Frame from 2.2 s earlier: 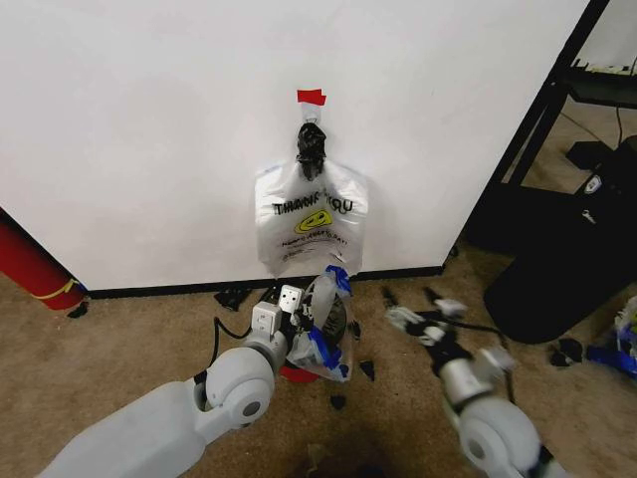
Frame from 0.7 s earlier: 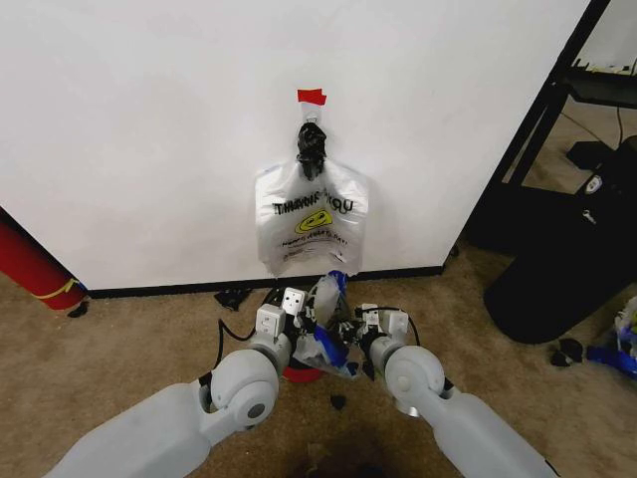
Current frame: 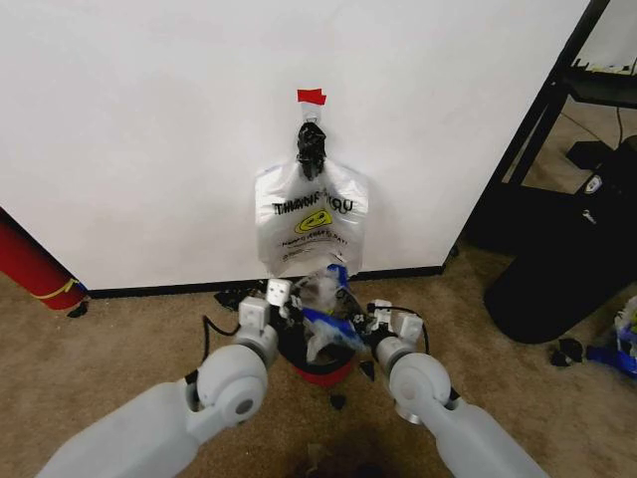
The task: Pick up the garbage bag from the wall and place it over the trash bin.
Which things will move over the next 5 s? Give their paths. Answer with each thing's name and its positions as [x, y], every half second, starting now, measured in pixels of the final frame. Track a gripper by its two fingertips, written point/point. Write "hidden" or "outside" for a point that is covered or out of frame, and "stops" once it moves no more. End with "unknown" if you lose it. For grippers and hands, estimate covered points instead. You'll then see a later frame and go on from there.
clear plastic bag with blue handles: [328, 315] [325, 295] [328, 300] [330, 304] [331, 308] [333, 308] [334, 307] [335, 307] [333, 308] [329, 312] [326, 315]
red trash bin with black rim: [320, 333] [327, 320] [332, 325] [333, 325] [333, 325] [334, 323] [335, 322] [336, 322] [335, 326] stops
robot's left gripper: [299, 288]/[299, 288] [267, 290]/[267, 290] [269, 288]/[269, 288] [277, 260]/[298, 264] [318, 266]/[354, 282] [312, 263]/[346, 273] [323, 261]/[342, 265] [333, 267]/[333, 267] [327, 252]/[327, 252] [303, 255]/[304, 255] [290, 261]/[290, 261]
robot's right gripper: [352, 311]/[352, 311] [369, 295]/[369, 295] [371, 303]/[371, 303] [377, 300]/[377, 300] [371, 301]/[370, 301] [372, 302]/[372, 302] [374, 300]/[373, 300] [374, 299]/[374, 299] [372, 304]/[371, 304] [370, 306]/[370, 306] [367, 307]/[366, 307]

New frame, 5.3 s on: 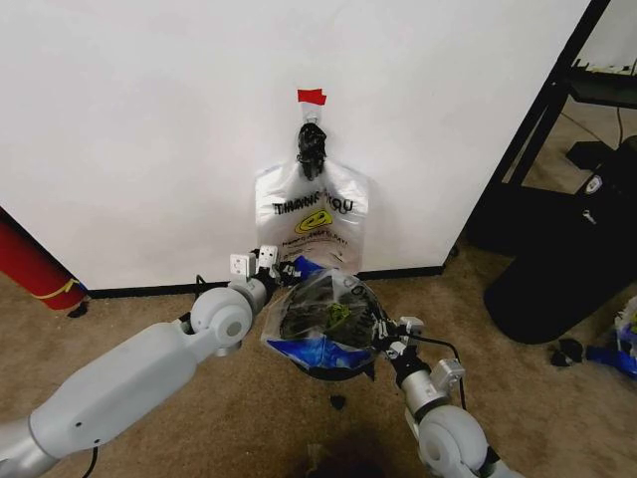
clear plastic bag with blue handles: [323, 318] [327, 312] [328, 311] [329, 310] [331, 307] [333, 305] [333, 305] [340, 306] [347, 308] [352, 307] [355, 305]
red trash bin with black rim: [331, 328] [335, 322] [336, 322] [336, 322] [339, 320] [339, 318] [338, 317] [344, 314] [350, 312] [354, 309] [358, 307]
robot's left gripper: [290, 262]/[296, 263] [263, 253]/[289, 255] [253, 264]/[287, 276] [292, 270]/[327, 283] [320, 322]/[355, 344] [313, 324]/[341, 342] [323, 331]/[332, 337] [339, 346]/[340, 346] [334, 361]/[335, 361] [320, 357]/[320, 357] [308, 354]/[316, 359]
robot's right gripper: [371, 306]/[371, 306] [374, 303]/[373, 303] [376, 303]/[375, 303] [375, 303]/[375, 303] [378, 301]/[378, 301] [377, 299]/[376, 299] [376, 299]/[376, 298] [388, 297]/[387, 296] [388, 300]/[388, 300] [393, 299]/[392, 299] [395, 299]/[394, 299]

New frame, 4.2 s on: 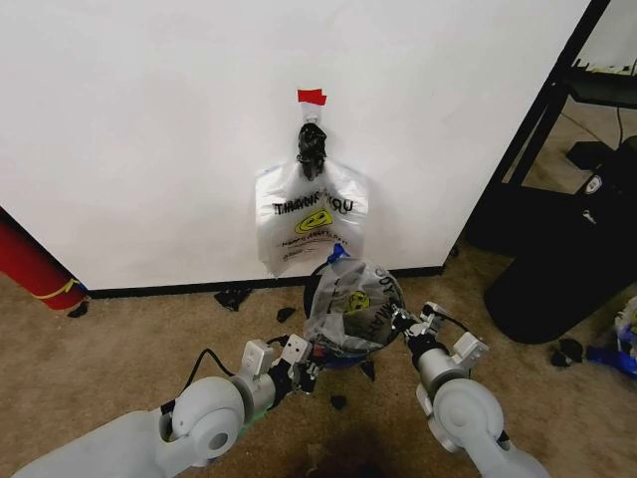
robot's left gripper: [326, 359]/[326, 359] [318, 355]/[318, 355] [297, 352]/[311, 362] [285, 317]/[321, 338] [310, 292]/[343, 319] [308, 288]/[332, 311] [315, 286]/[335, 307] [320, 297]/[325, 302] [322, 296]/[322, 297] [299, 282]/[299, 282] [281, 285]/[281, 285]

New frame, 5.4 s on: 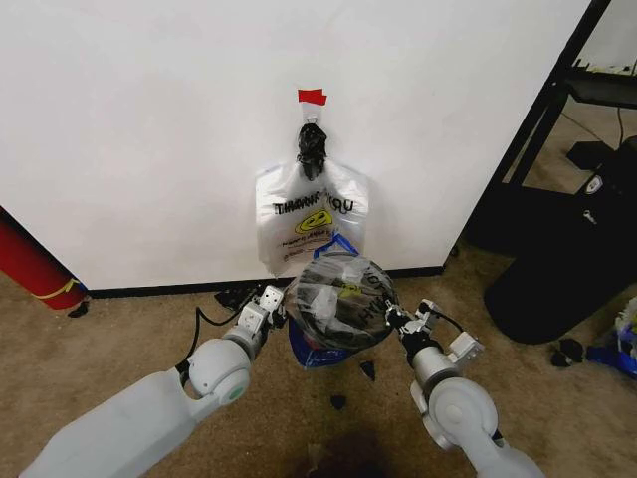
clear plastic bag with blue handles: [338, 304] [342, 300] [363, 292] [366, 289] [369, 286] stops
red trash bin with black rim: [345, 305] [352, 299] [371, 293] [374, 291] [377, 289] [379, 287] [378, 287] [379, 287] [379, 289] stops
robot's left gripper: [283, 293]/[283, 293] [274, 286]/[282, 289] [260, 274]/[290, 280] [308, 335]/[340, 328] [310, 328]/[341, 323] [323, 324]/[337, 322] [330, 323]/[331, 323] [324, 333]/[324, 333] [300, 301]/[303, 302] [358, 293]/[358, 294] [369, 293]/[369, 293]
robot's right gripper: [385, 295]/[385, 295] [393, 293]/[393, 293] [412, 292]/[412, 292] [422, 290]/[422, 289] [421, 289]/[421, 289] [420, 289]/[420, 289] [419, 290]/[419, 289] [420, 290]/[420, 289] [424, 290]/[424, 290] [421, 281]/[420, 281] [421, 279]/[420, 279]

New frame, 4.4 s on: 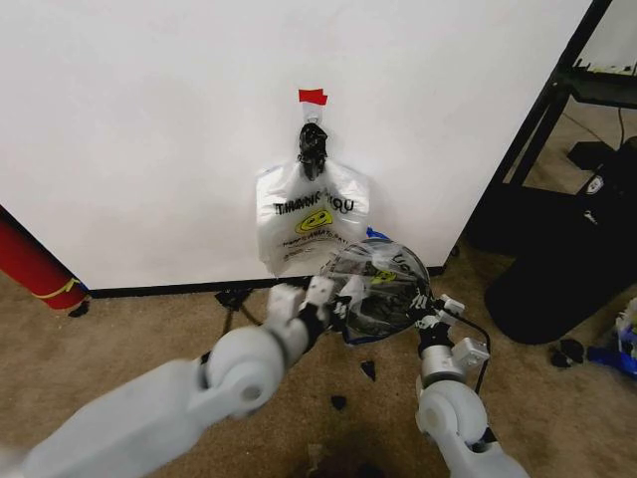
clear plastic bag with blue handles: [374, 289] [372, 289] [369, 289] [362, 291] [360, 291] [358, 291] [355, 291] [352, 292] stops
red trash bin with black rim: [379, 291] [376, 291] [373, 292] [367, 294] [365, 294] [363, 294] [360, 294] [357, 294] stops
robot's left gripper: [348, 298]/[348, 298] [364, 288]/[364, 288] [379, 304]/[379, 304] [375, 309]/[376, 309] [372, 289]/[372, 289] [382, 294]/[382, 294] [379, 296]/[379, 296] [371, 292]/[371, 292] [369, 291]/[369, 291] [368, 307]/[368, 307] [365, 296]/[365, 296]
robot's right gripper: [420, 282]/[420, 282] [421, 280]/[420, 280] [416, 281]/[415, 281] [410, 284]/[410, 284] [413, 281]/[412, 281] [407, 283]/[406, 283] [406, 284]/[406, 284] [402, 284]/[401, 283] [397, 285]/[396, 285] stops

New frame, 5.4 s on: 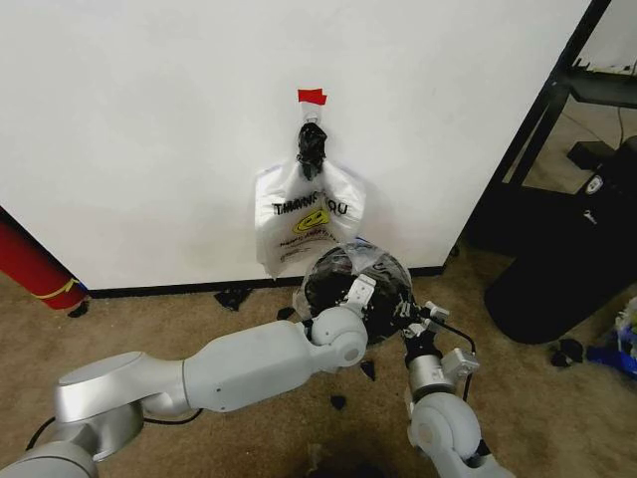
clear plastic bag with blue handles: [352, 293] [351, 294] [357, 293] [353, 292] [351, 292] [350, 291] [348, 291] [353, 290] [360, 296] [349, 311] [333, 328]
red trash bin with black rim: [357, 295] [356, 296] [361, 295] [358, 295] [355, 295] [353, 295] [351, 295] [357, 294] [362, 297] [351, 312] [336, 330]
robot's left gripper: [361, 293]/[361, 293] [373, 309]/[373, 309] [380, 282]/[380, 282] [379, 279]/[380, 279] [379, 286]/[380, 286] [377, 278]/[378, 278] [373, 280]/[373, 280] [376, 284]/[376, 284] [395, 288]/[395, 288] [352, 272]/[361, 274] [250, 251]/[280, 251]
robot's right gripper: [401, 287]/[400, 287] [399, 288]/[398, 288] [405, 284]/[404, 284] [401, 286]/[401, 286] [399, 285]/[398, 285] [400, 282]/[400, 282] [395, 285]/[395, 285] [398, 285]/[398, 285] [406, 290]/[406, 289] [400, 301]/[400, 301] [381, 307]/[380, 307]

